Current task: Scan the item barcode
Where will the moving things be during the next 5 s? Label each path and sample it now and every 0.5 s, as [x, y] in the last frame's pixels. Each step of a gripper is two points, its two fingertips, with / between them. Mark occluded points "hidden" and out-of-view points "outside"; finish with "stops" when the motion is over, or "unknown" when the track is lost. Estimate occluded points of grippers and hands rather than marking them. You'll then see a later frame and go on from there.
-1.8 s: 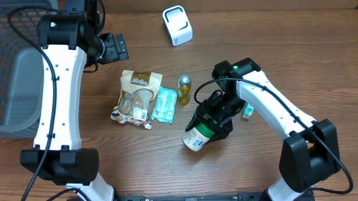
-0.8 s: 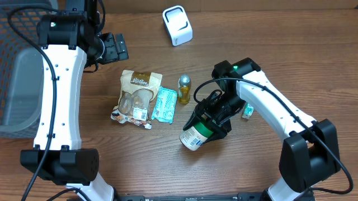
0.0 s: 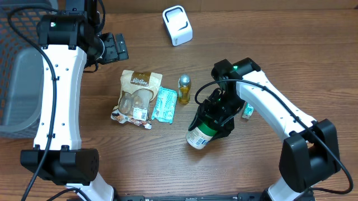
white jar with green lid: [202, 134] [204, 131] [201, 131] [207, 110] [217, 69] [205, 23] [190, 11] [181, 17] [178, 9] [176, 5] [175, 6]
robot's right gripper: [191, 129]/[206, 137] [193, 127]/[208, 134] [191, 126]/[206, 133] [200, 105]/[214, 110] [216, 65]/[231, 69] [198, 30]/[215, 27] [183, 17]/[198, 11] [181, 26]/[194, 22] [178, 18]/[192, 14] [175, 10]/[190, 6] [174, 11]/[188, 7]

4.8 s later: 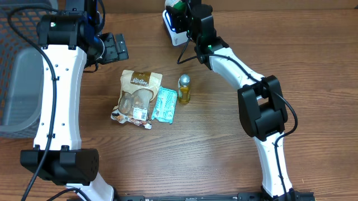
white jar with green lid: [175, 6] [174, 7] [178, 8] [182, 9] [226, 36] [278, 70] [289, 87] [288, 91] [287, 94] stops
robot's right gripper: [175, 12]/[188, 8] [175, 13]/[188, 9] [179, 14]/[192, 11] [181, 15]/[195, 12] [226, 32]/[242, 33] [278, 67]/[293, 75] [283, 85]/[297, 93] [282, 87]/[296, 95] [281, 89]/[297, 99] [276, 92]/[299, 106] [265, 77]/[290, 91]

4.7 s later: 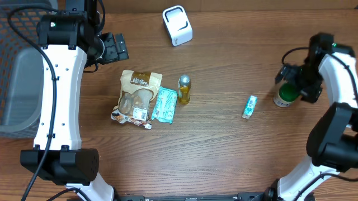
robot's right gripper: [277, 84]/[300, 98] [251, 80]/[276, 91] [232, 88]/[258, 96] [227, 99]/[252, 105] [226, 98]/[251, 105] [226, 98]/[251, 104] [226, 98]/[251, 105] [227, 100]/[251, 106] [226, 98]/[251, 105] [228, 99]/[252, 105] [254, 104]/[254, 104]

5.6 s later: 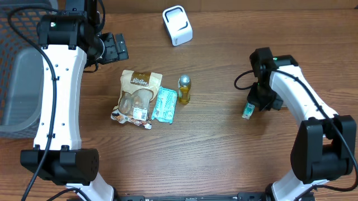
small teal tissue pack: [249, 107] [242, 105] [237, 104] [237, 104] [237, 104] [237, 104] [234, 104] [228, 104] [221, 104] stops
robot's right gripper: [263, 109]/[263, 109] [252, 107]/[252, 107] [242, 100]/[251, 103] [242, 100]/[251, 103] [242, 101]/[249, 105] [241, 103]/[246, 106] [241, 104]/[245, 105] [239, 106]/[239, 106] [225, 101]/[225, 101] [221, 98]/[221, 98] [221, 98]/[221, 98]

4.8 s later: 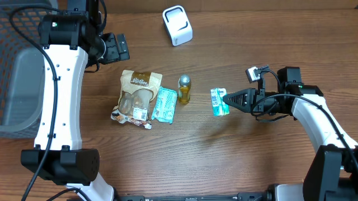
small teal tissue pack: [220, 102] [220, 102] [220, 102] [219, 104] [219, 106] [219, 108] [228, 82] [222, 53] [198, 27] [181, 15] [176, 15]
robot's right gripper: [221, 98]/[221, 98] [221, 98]/[221, 98] [221, 98]/[221, 98] [221, 98]/[221, 98] [221, 98]/[221, 98] [223, 105]/[223, 105] [232, 100]/[232, 100] [228, 46]/[228, 46] [203, 29]/[203, 29] [191, 17]/[191, 17] [190, 20]/[190, 20]

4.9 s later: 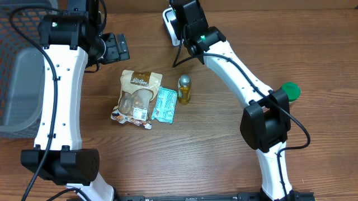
small teal tissue pack: [176, 15] hidden hidden hidden [200, 42] hidden [202, 43] [205, 43] stops
robot's right gripper: [189, 19]/[190, 19] [190, 20]/[190, 20] [189, 23]/[189, 23] [192, 29]/[199, 27] [210, 38]/[224, 38] [199, 42]/[209, 46] [205, 55]/[205, 55] [231, 69]/[231, 69] [215, 46]/[226, 50] [208, 38]/[219, 42] [215, 51]/[215, 51]

